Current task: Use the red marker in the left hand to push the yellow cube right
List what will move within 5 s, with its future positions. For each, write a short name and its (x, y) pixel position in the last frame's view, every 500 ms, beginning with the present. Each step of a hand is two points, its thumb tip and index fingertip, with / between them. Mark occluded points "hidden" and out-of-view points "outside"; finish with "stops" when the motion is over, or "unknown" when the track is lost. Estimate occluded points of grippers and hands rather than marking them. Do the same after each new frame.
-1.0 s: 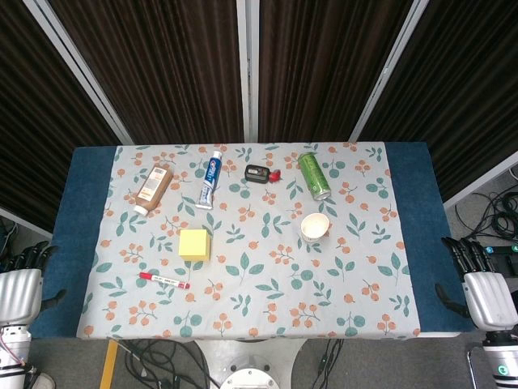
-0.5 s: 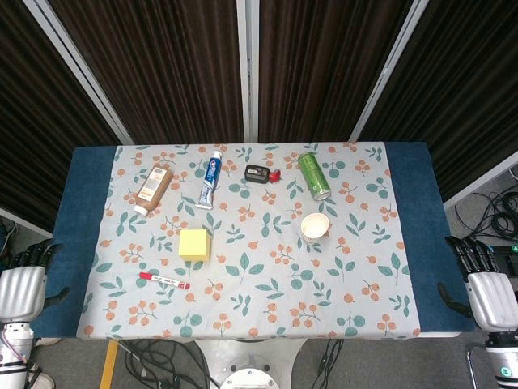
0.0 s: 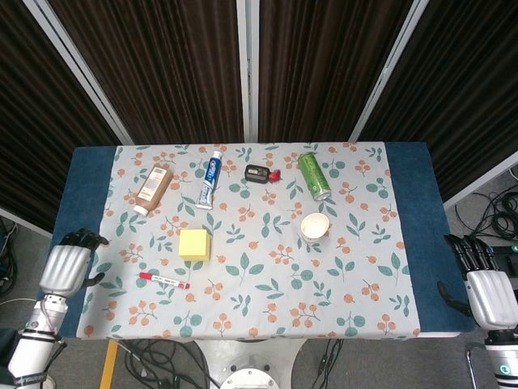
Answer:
red and white marker: (164, 280) (164, 280) (164, 280) (164, 280) (164, 280) (164, 280) (164, 280) (166, 278) (153, 267) (141, 253) (154, 244)
left robot hand: (104, 275)/(108, 242) (132, 277)/(141, 249) (151, 280)/(160, 255) (158, 281)/(168, 259) (161, 282)/(170, 262) (163, 283)/(171, 267) (163, 283)/(171, 268) (162, 280)/(169, 267) (149, 270)/(155, 254) (137, 258)/(145, 241) (150, 250)/(160, 233)
right robot hand: (439, 282)/(445, 236) (441, 282)/(448, 236) (443, 283)/(449, 237) (444, 283)/(451, 237) (446, 283)/(453, 237) (447, 284)/(454, 238) (448, 284)/(455, 238) (446, 284)/(453, 238) (446, 283)/(453, 237) (448, 283)/(456, 238) (450, 284)/(458, 238)

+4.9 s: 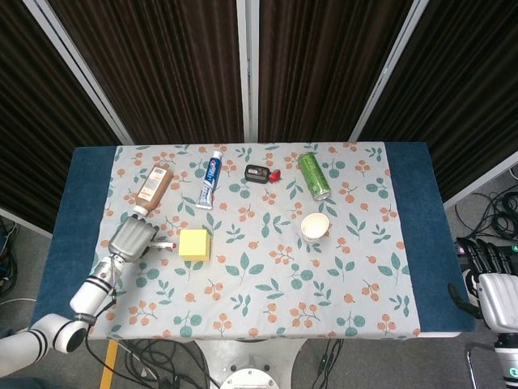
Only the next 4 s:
red and white marker: (151, 244) (168, 246) (187, 240) (207, 238) (227, 238) (215, 236) (194, 239) stops
yellow cube: (194, 245) (205, 245) (224, 241) (244, 241) (265, 241) stops
left robot hand: (146, 250)/(156, 233) (165, 250)/(175, 235) (183, 244)/(193, 229) (204, 242)/(214, 228) (225, 242)/(235, 228) (212, 241)/(221, 225) (191, 244)/(200, 229) (172, 242)/(182, 217) (107, 254)/(106, 216)

